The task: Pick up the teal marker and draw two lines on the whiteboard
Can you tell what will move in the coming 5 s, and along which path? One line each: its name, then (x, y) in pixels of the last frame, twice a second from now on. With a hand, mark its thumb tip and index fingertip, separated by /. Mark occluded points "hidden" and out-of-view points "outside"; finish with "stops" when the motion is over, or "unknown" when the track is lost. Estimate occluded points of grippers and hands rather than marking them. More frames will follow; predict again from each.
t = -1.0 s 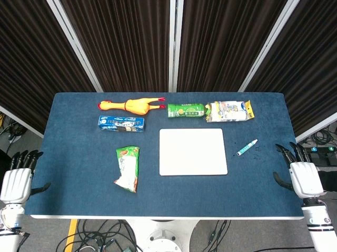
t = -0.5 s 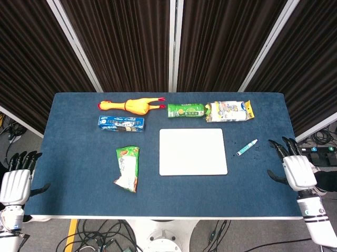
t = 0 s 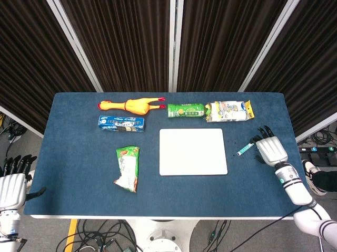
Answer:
teal marker: (247, 148) (247, 148) (247, 147) (237, 145) (211, 143) (191, 144) (185, 146) (192, 147) (190, 149) (188, 150) (199, 151)
left robot hand: (45, 188)/(37, 157) (45, 188)/(37, 157) (46, 188)/(37, 158) (46, 188)/(37, 158) (45, 191)/(36, 159) (43, 194)/(35, 161) stops
right robot hand: (256, 156)/(250, 142) (246, 154)/(240, 143) (241, 153)/(237, 144) (232, 151)/(228, 142) (209, 147)/(207, 141) (191, 145)/(191, 140) (186, 145)/(185, 141) (193, 146)/(192, 142) (191, 149)/(190, 144) (189, 150)/(188, 146) (200, 151)/(199, 146)

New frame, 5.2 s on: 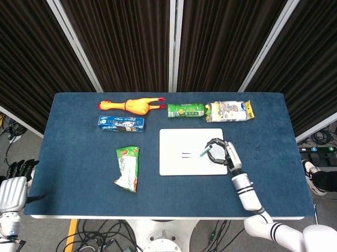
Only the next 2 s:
teal marker: (206, 151) (218, 145) (242, 146) (244, 150) (245, 151)
right robot hand: (207, 151)/(206, 146) (215, 148)/(215, 143) (237, 148)/(233, 143) (239, 152)/(234, 147) (245, 155)/(236, 141)

